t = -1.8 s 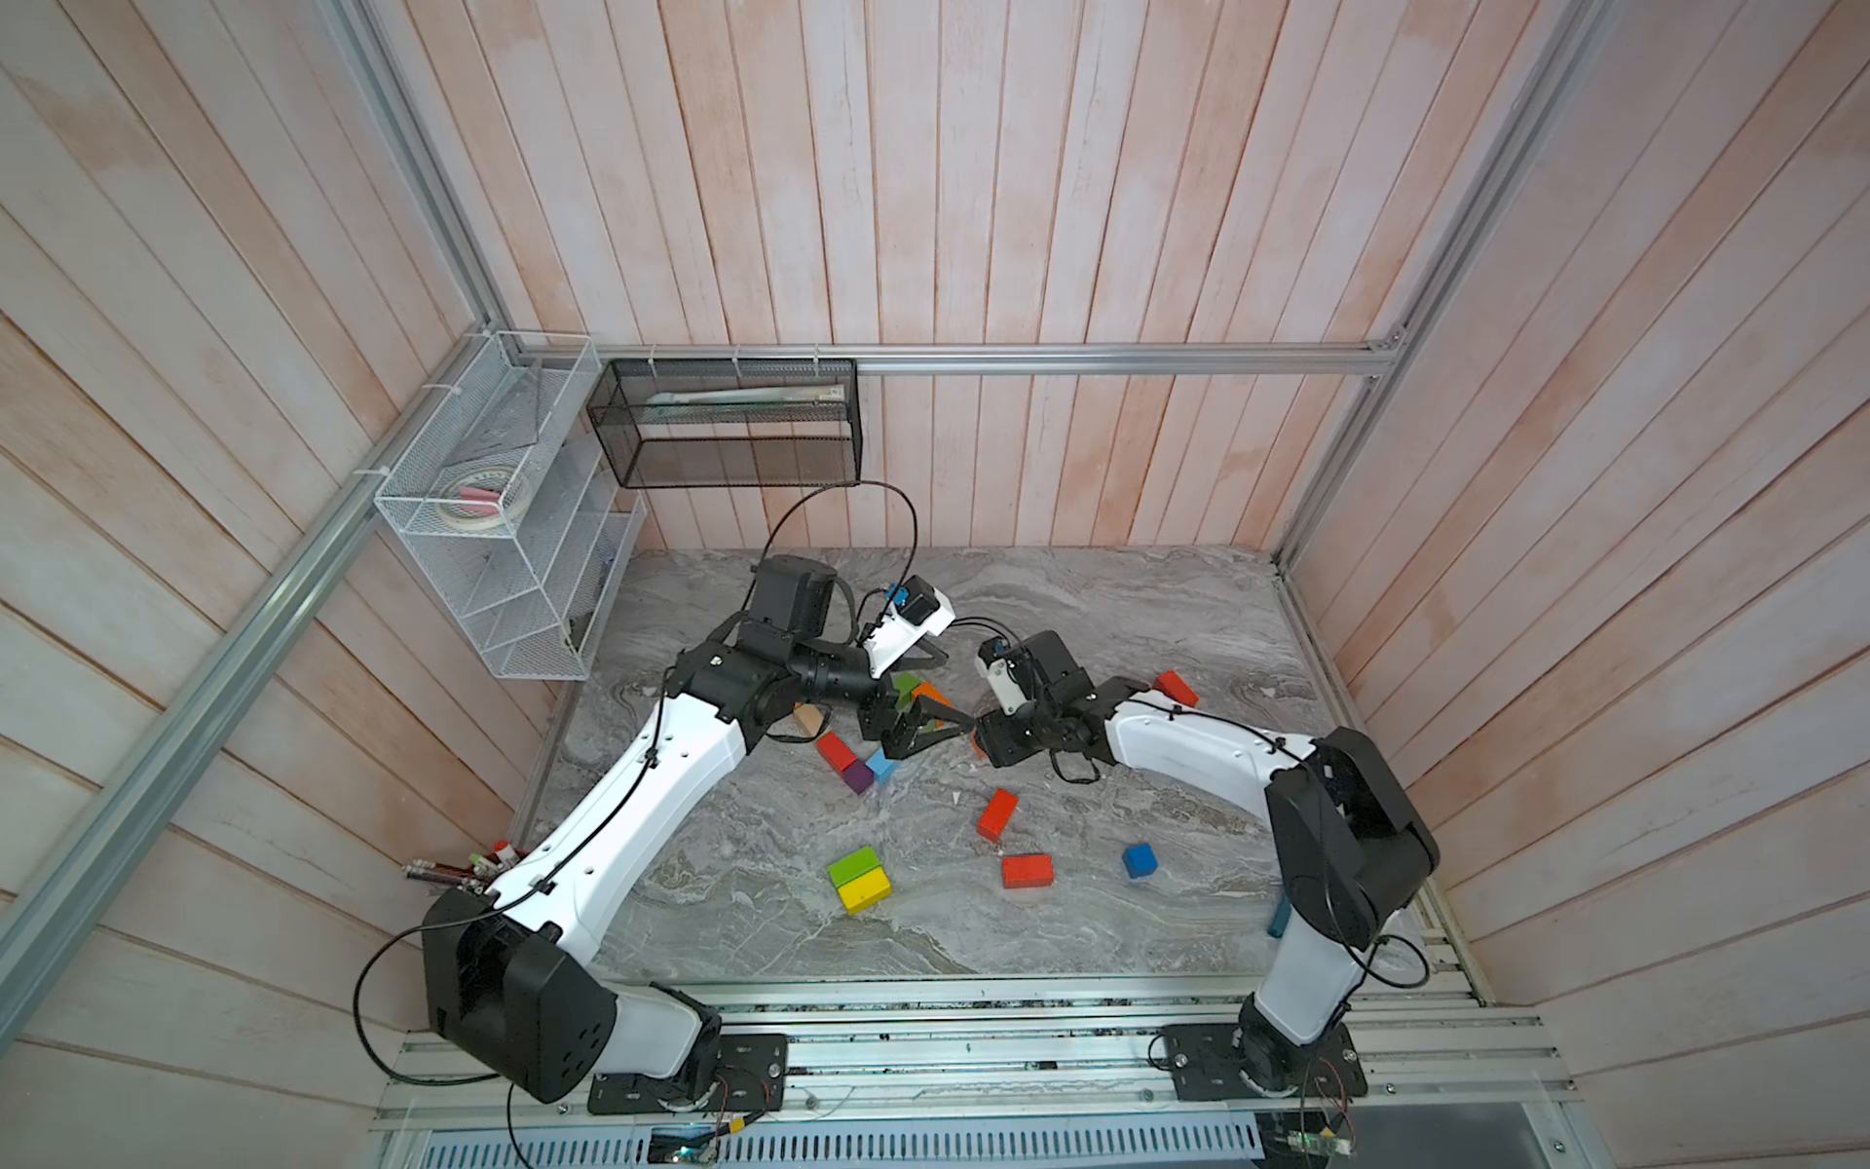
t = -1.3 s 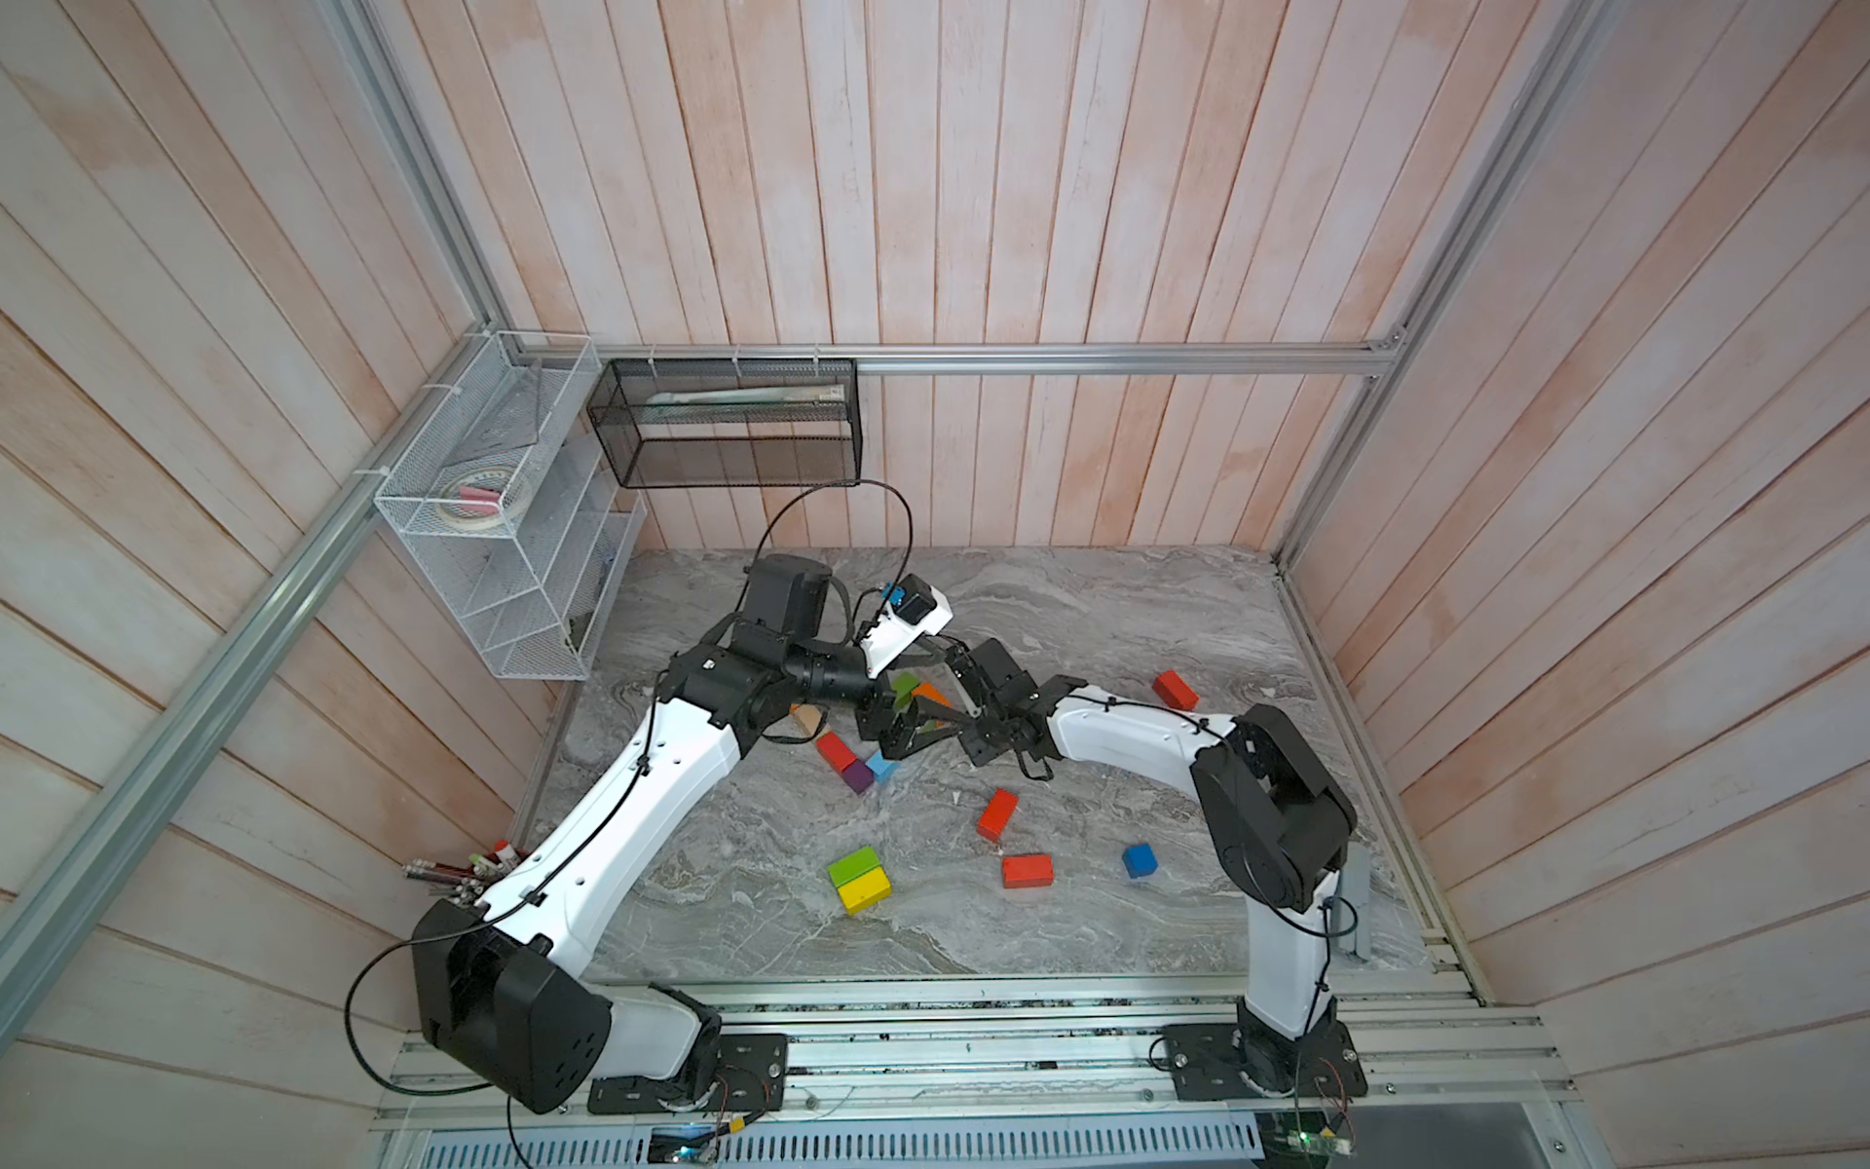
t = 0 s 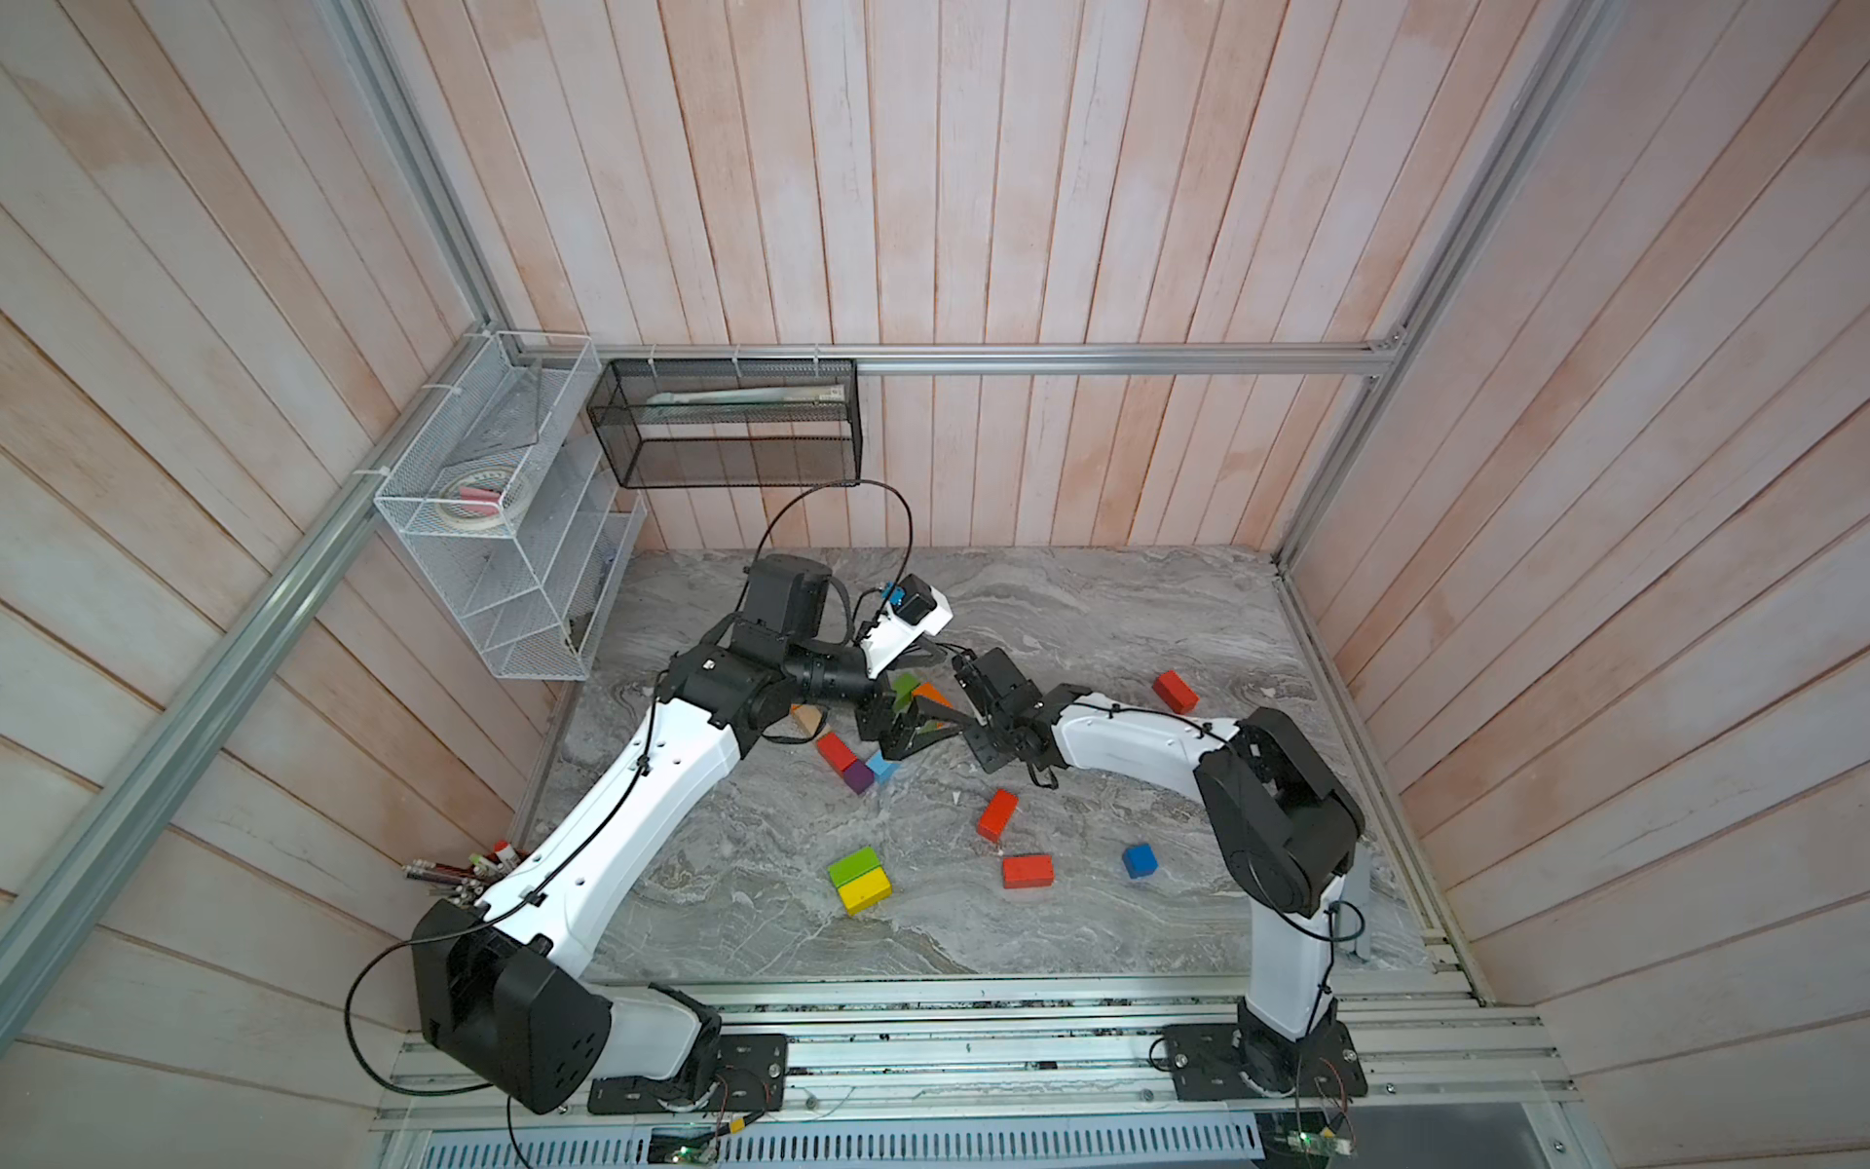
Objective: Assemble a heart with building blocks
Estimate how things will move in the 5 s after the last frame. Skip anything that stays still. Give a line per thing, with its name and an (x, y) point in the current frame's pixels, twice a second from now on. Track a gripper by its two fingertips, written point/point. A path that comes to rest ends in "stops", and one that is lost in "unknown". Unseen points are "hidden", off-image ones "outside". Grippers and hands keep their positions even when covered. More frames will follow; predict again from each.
robot's right gripper: (987, 736)/(1003, 725) (995, 736)/(1011, 726) (1003, 741)/(1018, 730) (1006, 723)/(1027, 709) (1140, 677)/(1174, 672) (1158, 678)/(1202, 672) (1161, 680)/(1196, 675) (1159, 691)/(1185, 687) (1161, 696)/(1181, 694) (1160, 746)/(1182, 745) (1147, 777)/(1170, 777)

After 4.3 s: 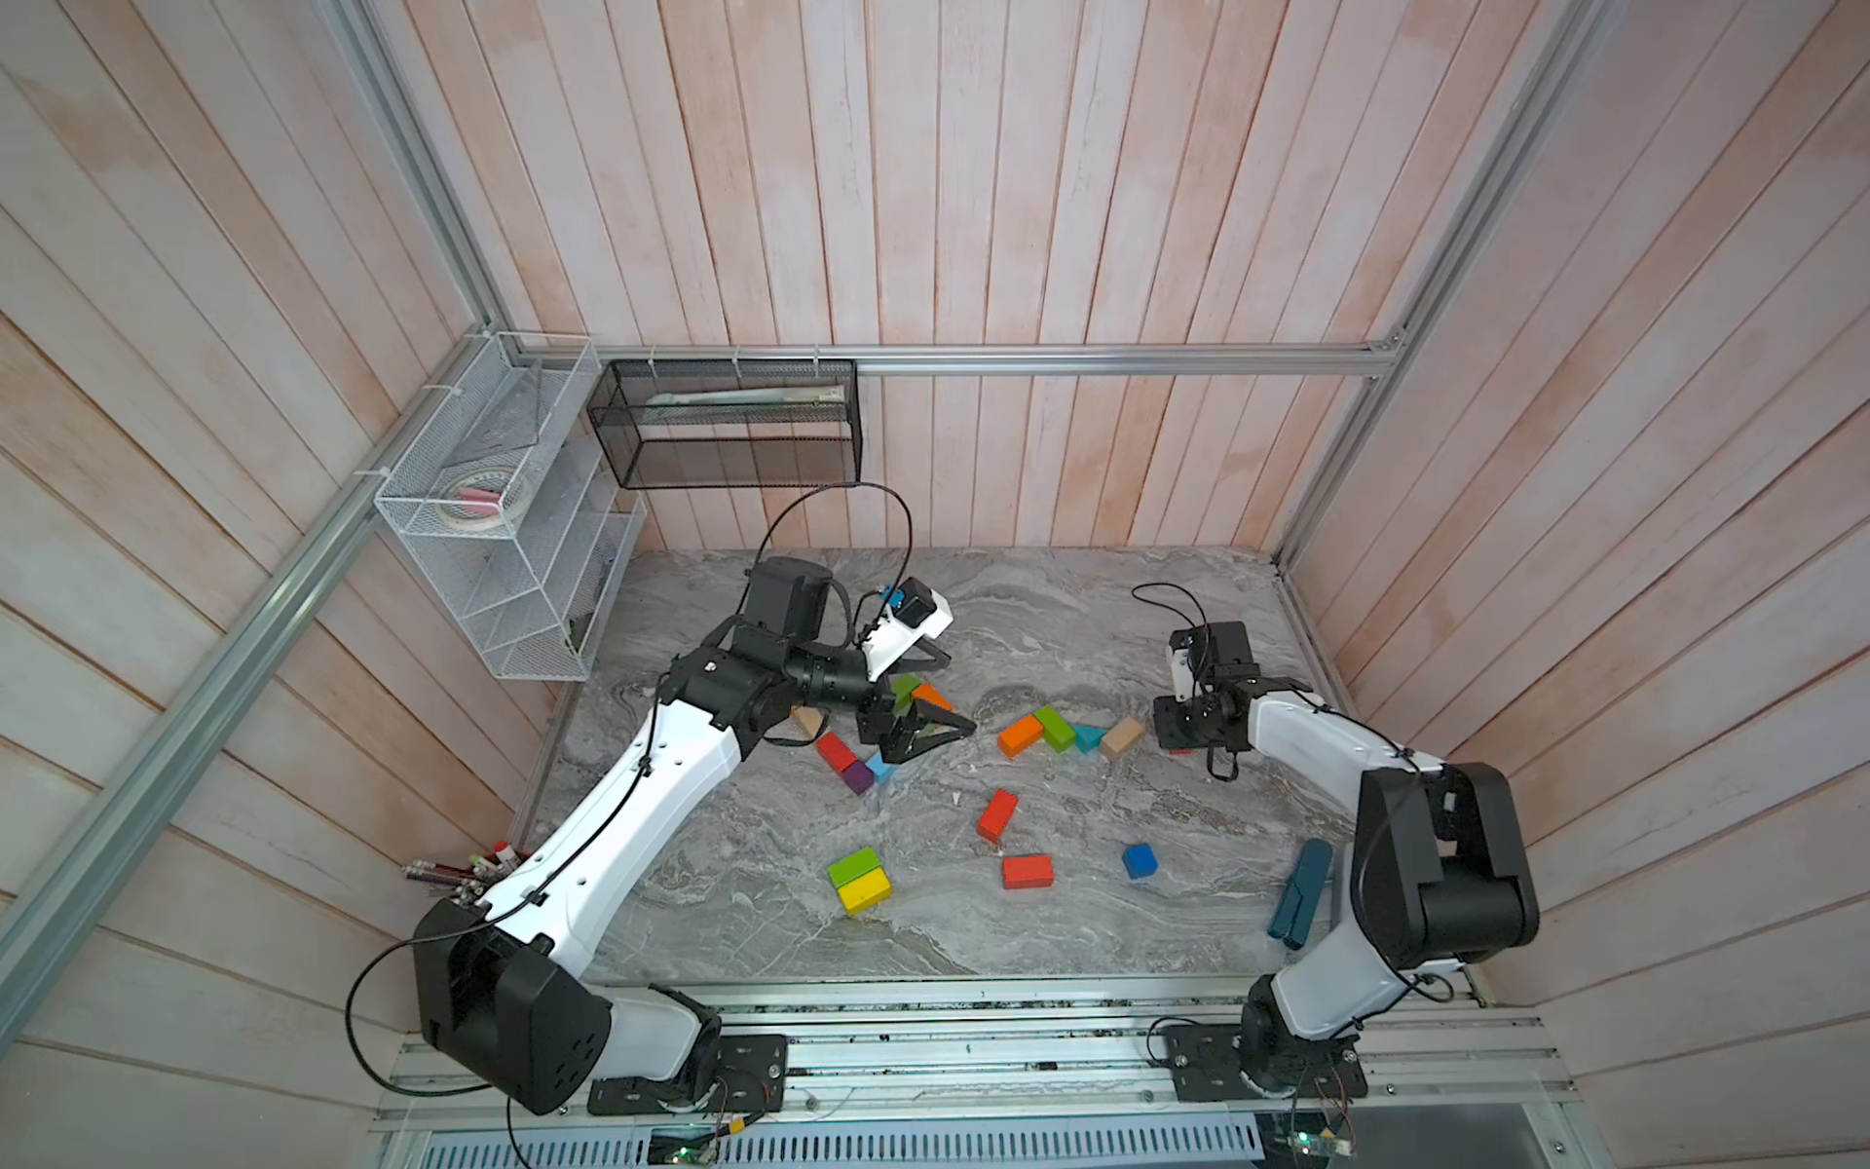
robot's right gripper: (1164, 727)/(1185, 725) (1149, 779)/(1172, 779) (1145, 778)/(1171, 778) (1137, 785)/(1178, 787) (1173, 796)/(1197, 801) (1163, 787)/(1194, 794) (1161, 778)/(1192, 786) (1155, 773)/(1181, 781) (1155, 767)/(1175, 775) (1152, 765)/(1171, 772) (1145, 752)/(1166, 758)

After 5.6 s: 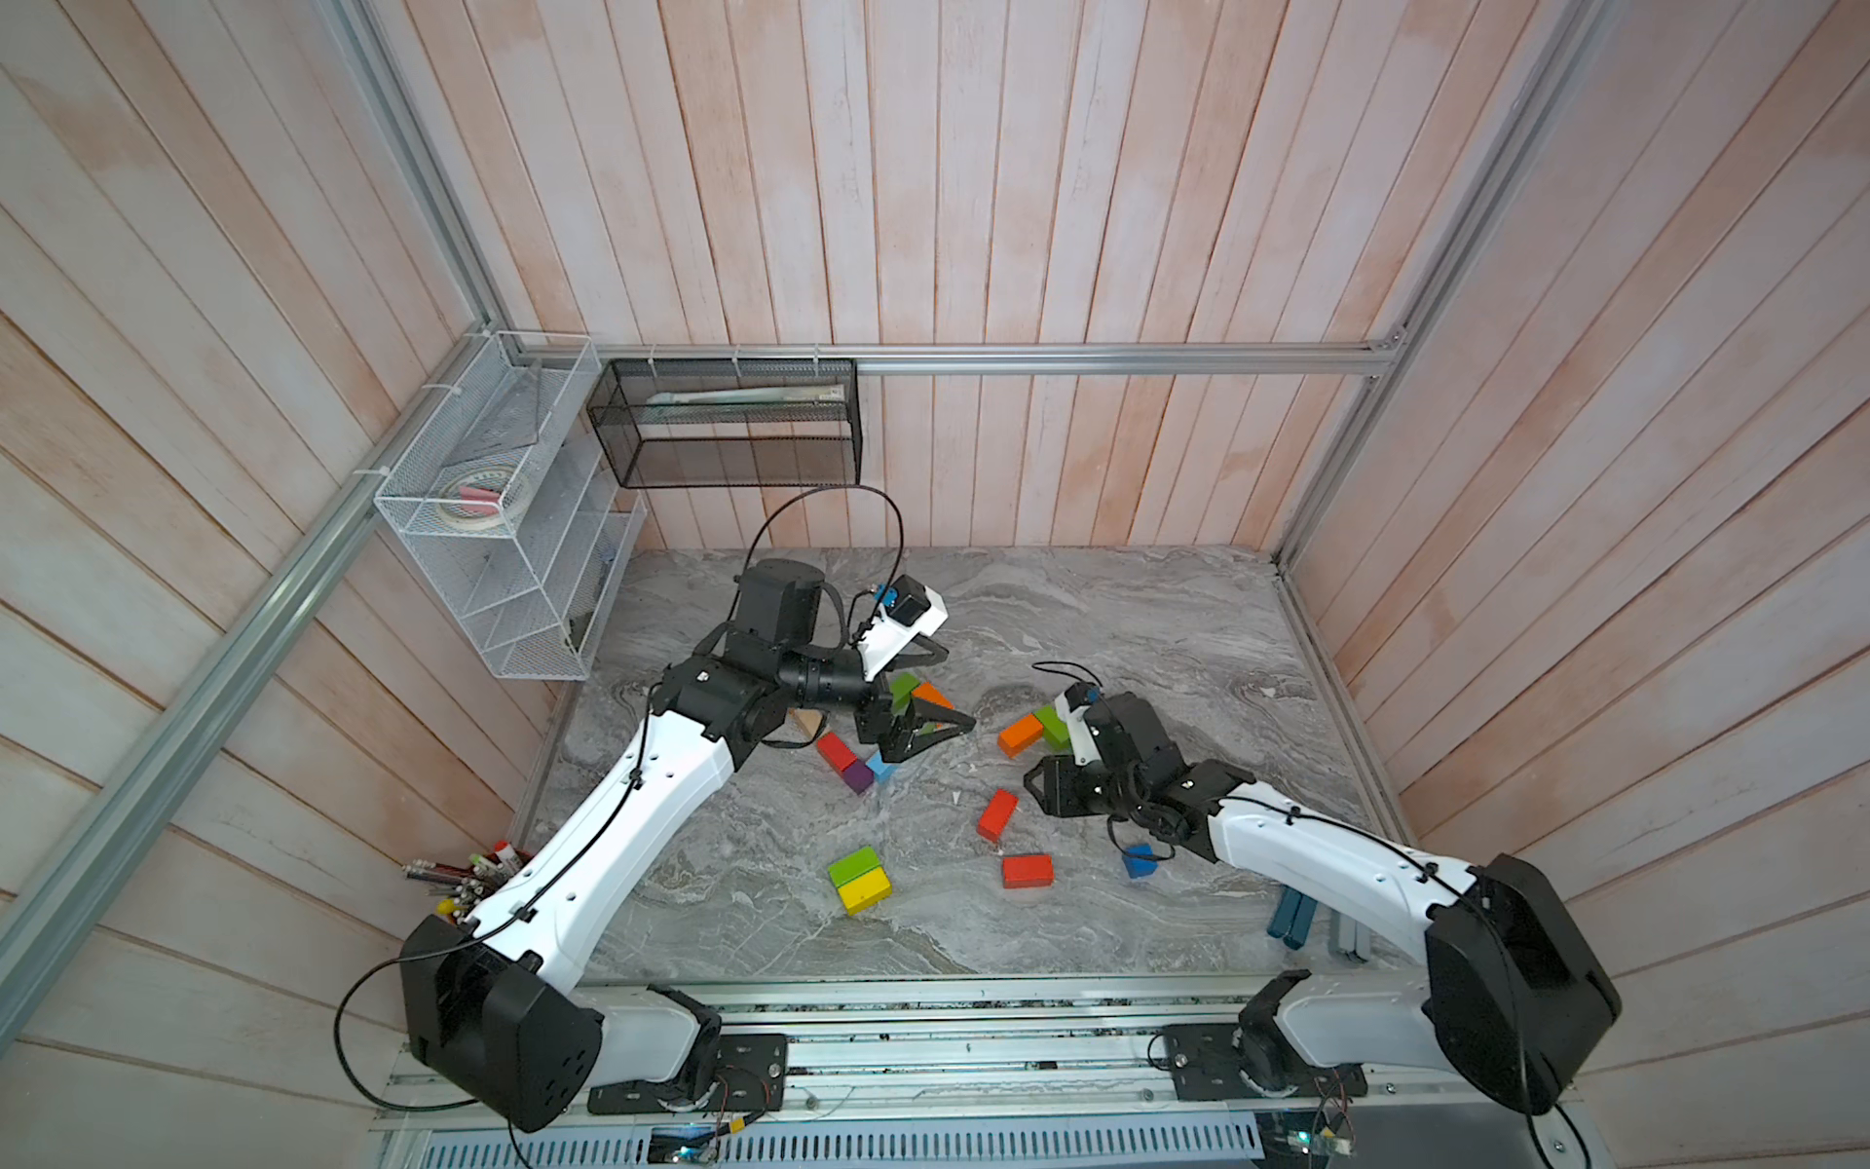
red rectangular block: (996, 812) (996, 812) (996, 812) hidden hidden (1040, 789) (1040, 780) (1031, 766) stops
robot's right gripper: (1026, 780)/(1056, 778) (971, 808)/(1009, 812) (970, 796)/(998, 796) (981, 810)/(1007, 805) (999, 813)/(1019, 804) (1032, 793)/(1051, 786) (1032, 787)/(1050, 779) (1026, 774)/(1043, 766) (1022, 768)/(1039, 760) (1020, 767)/(1041, 755) (1022, 754)/(1054, 738)

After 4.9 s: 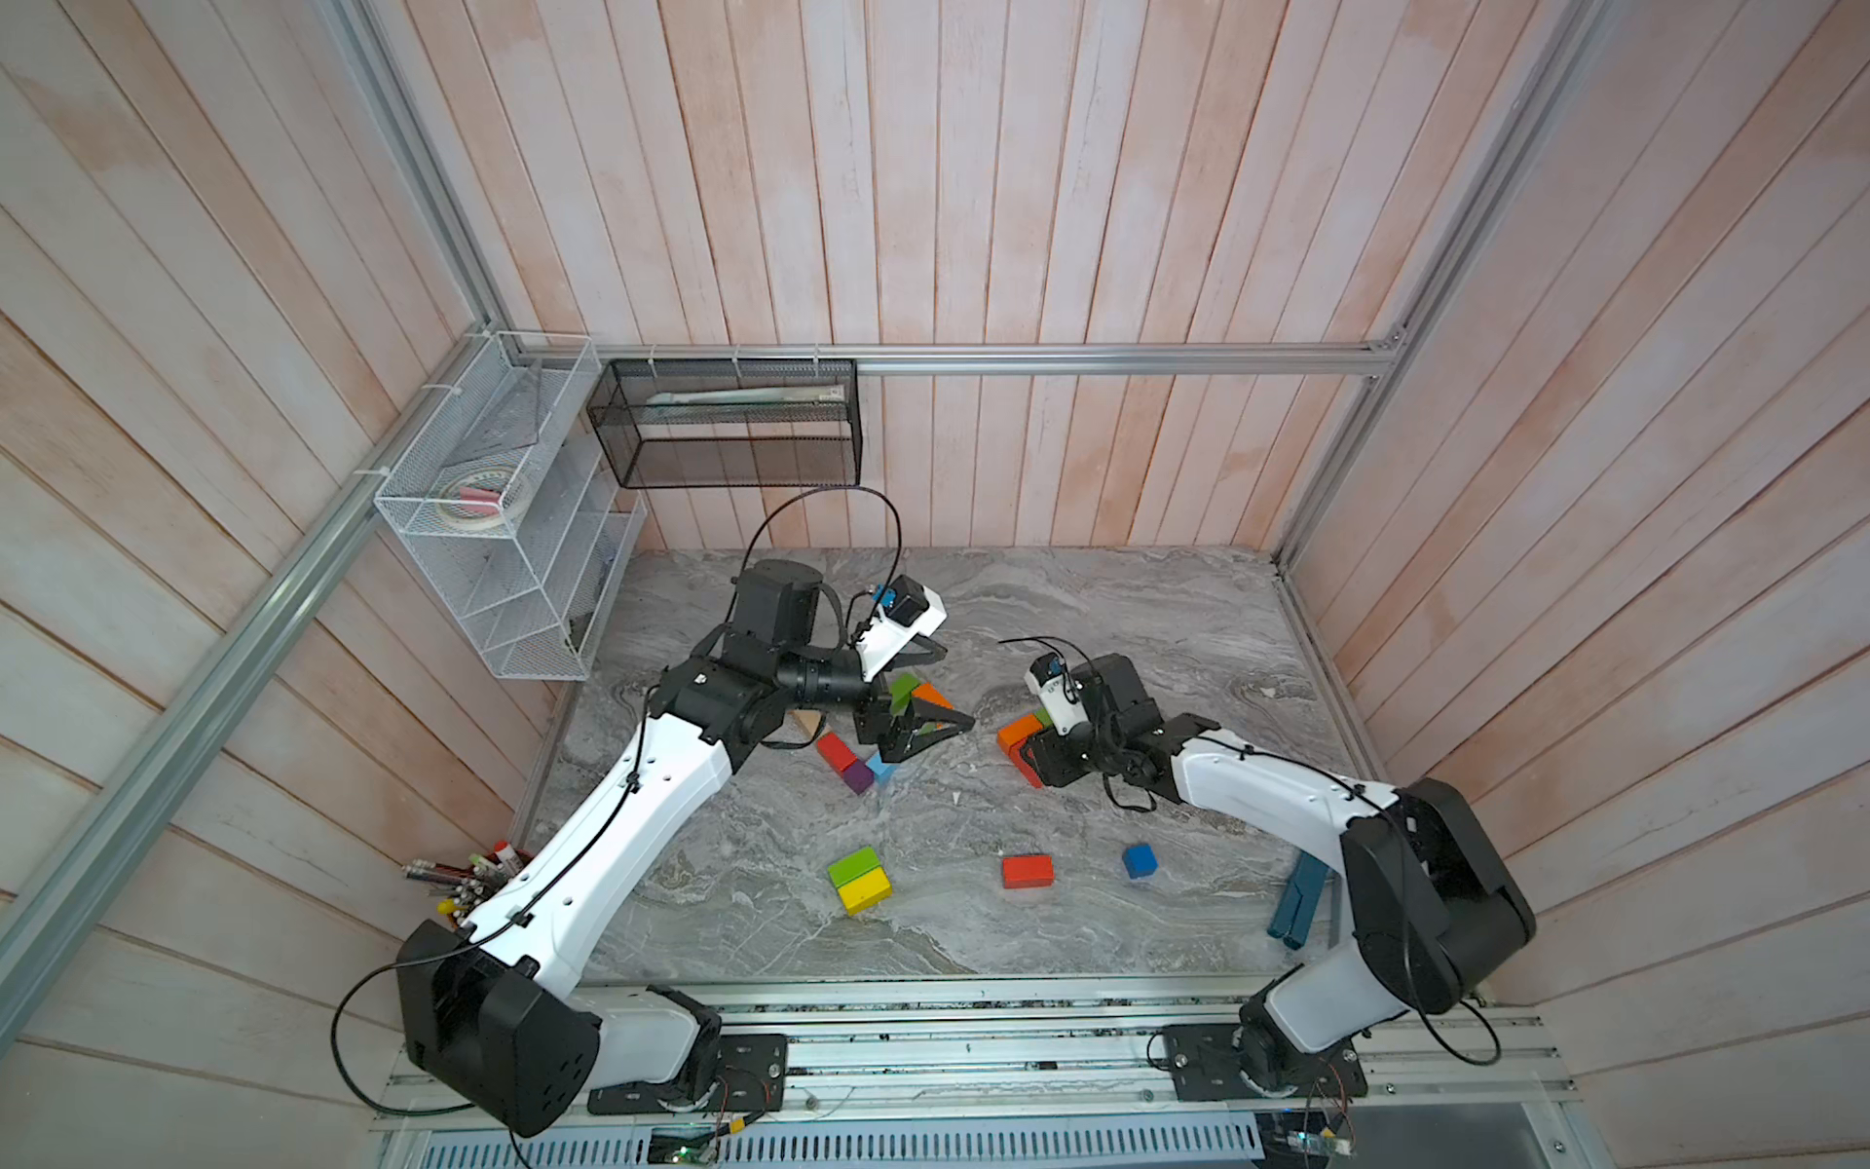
red rectangular block: (1026, 868) (1026, 868) (1026, 868) (1026, 868) (1026, 868) (1026, 868) (1026, 868) (1045, 853) (1074, 831) (1096, 815) hidden
robot's left gripper: (947, 656)/(971, 723) (944, 678)/(974, 734) (958, 745)/(996, 791) (958, 788)/(998, 832) (967, 815)/(998, 860) (995, 850)/(1017, 890) (1011, 848)/(1032, 892) (1022, 864)/(1035, 892) (1050, 836)/(1062, 854) (1096, 797)/(1111, 812) (1109, 788)/(1126, 801)
robot's right gripper: (1021, 754)/(1052, 738) (1024, 780)/(1060, 764) (1054, 827)/(1095, 813) (1096, 847)/(1138, 833) (1099, 857)/(1138, 841) (1119, 865)/(1154, 852) (1120, 863)/(1155, 851) (1121, 863)/(1156, 851) (1172, 849)/(1210, 842) (1183, 847)/(1239, 838) (1186, 843)/(1243, 835)

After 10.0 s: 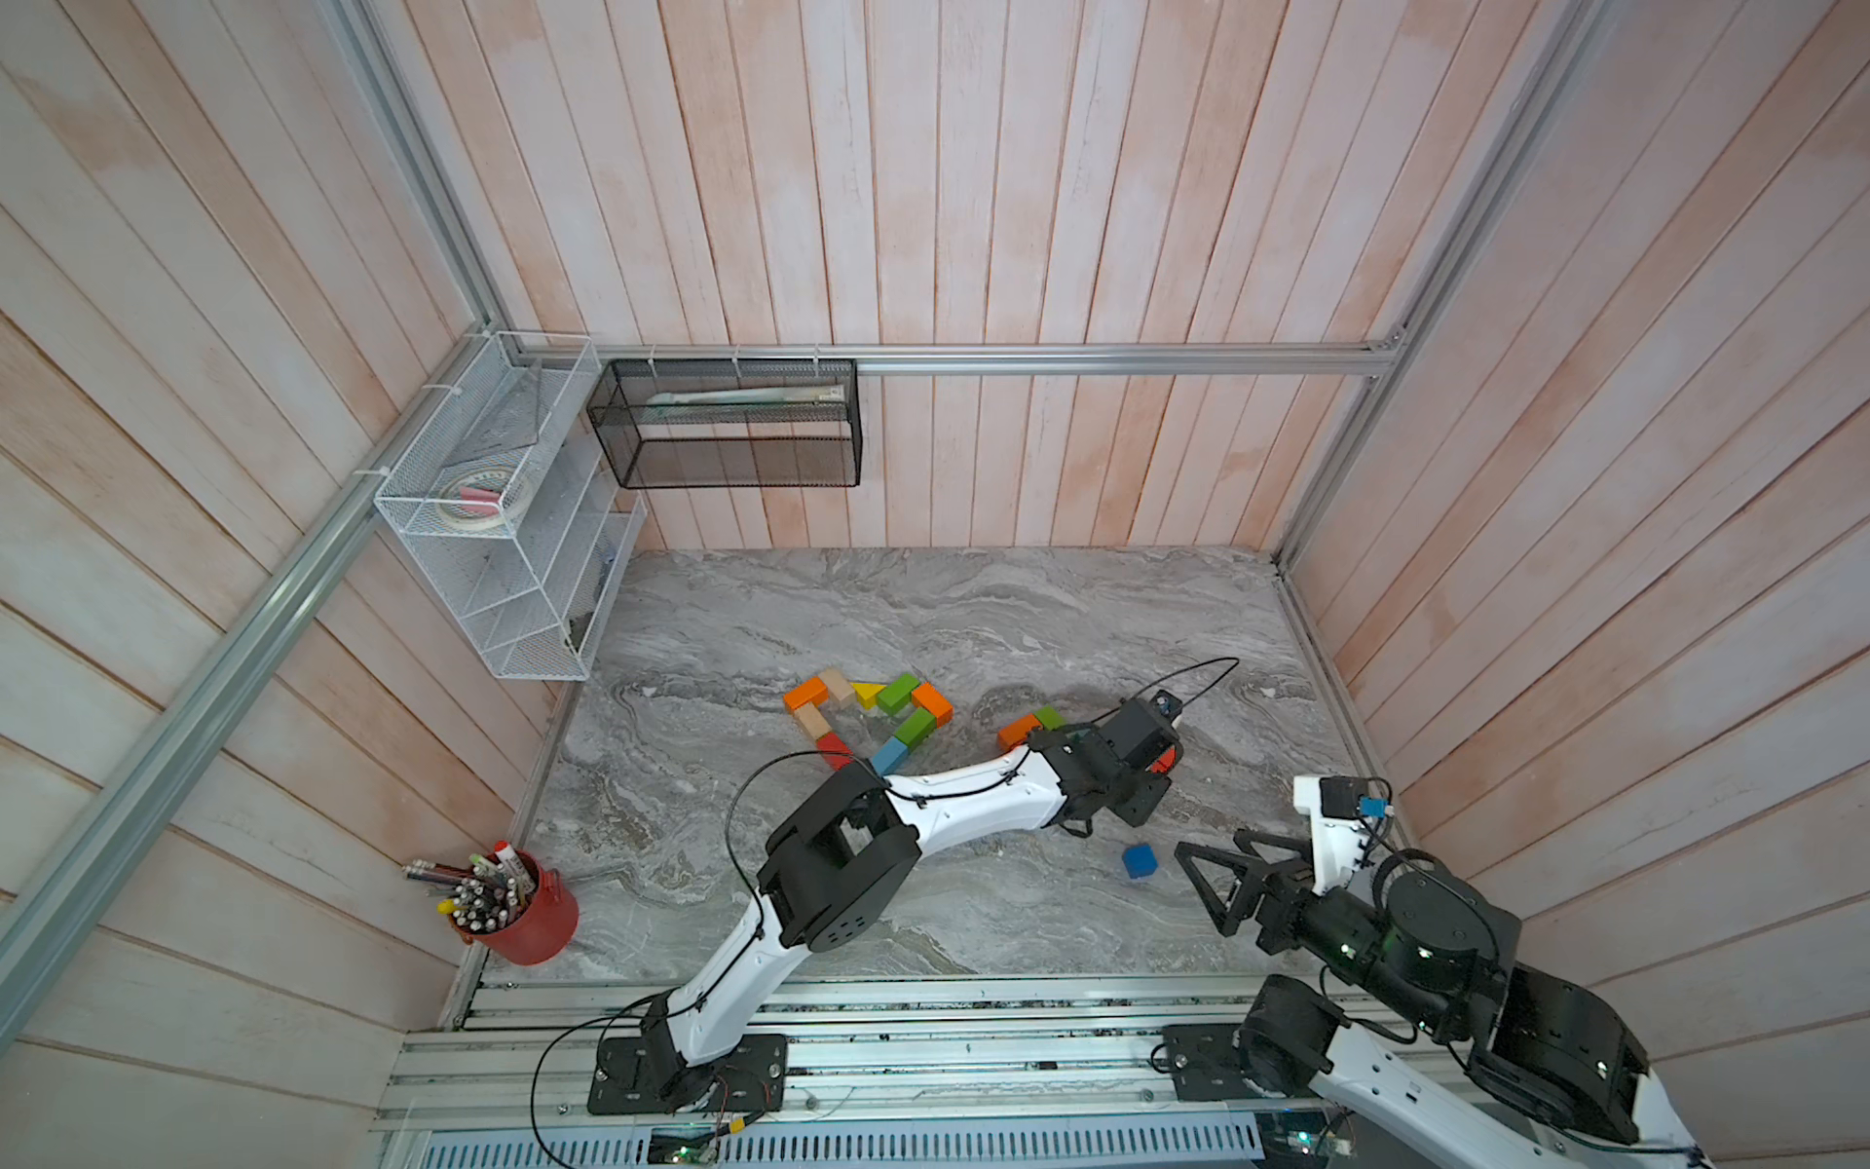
yellow rectangular block: hidden (865, 888) (865, 888) (865, 888) hidden hidden hidden (935, 850) (935, 844) (939, 833) (945, 818)
robot's left gripper: (1123, 763)/(1157, 789) (1058, 668)/(1093, 684) (918, 578)/(955, 589) (857, 565)/(900, 582) (857, 568)/(893, 588) (851, 564)/(882, 584) (849, 566)/(876, 585) (876, 600)/(900, 625) stops
robot's right gripper: (1179, 844)/(1234, 834) (1131, 821)/(1179, 797) (987, 811)/(1038, 779) (846, 856)/(908, 819) (825, 889)/(891, 852) (839, 900)/(903, 858) (915, 857)/(977, 829) (928, 853)/(981, 818) (941, 879)/(987, 834) (922, 830)/(959, 798) (933, 832)/(950, 815)

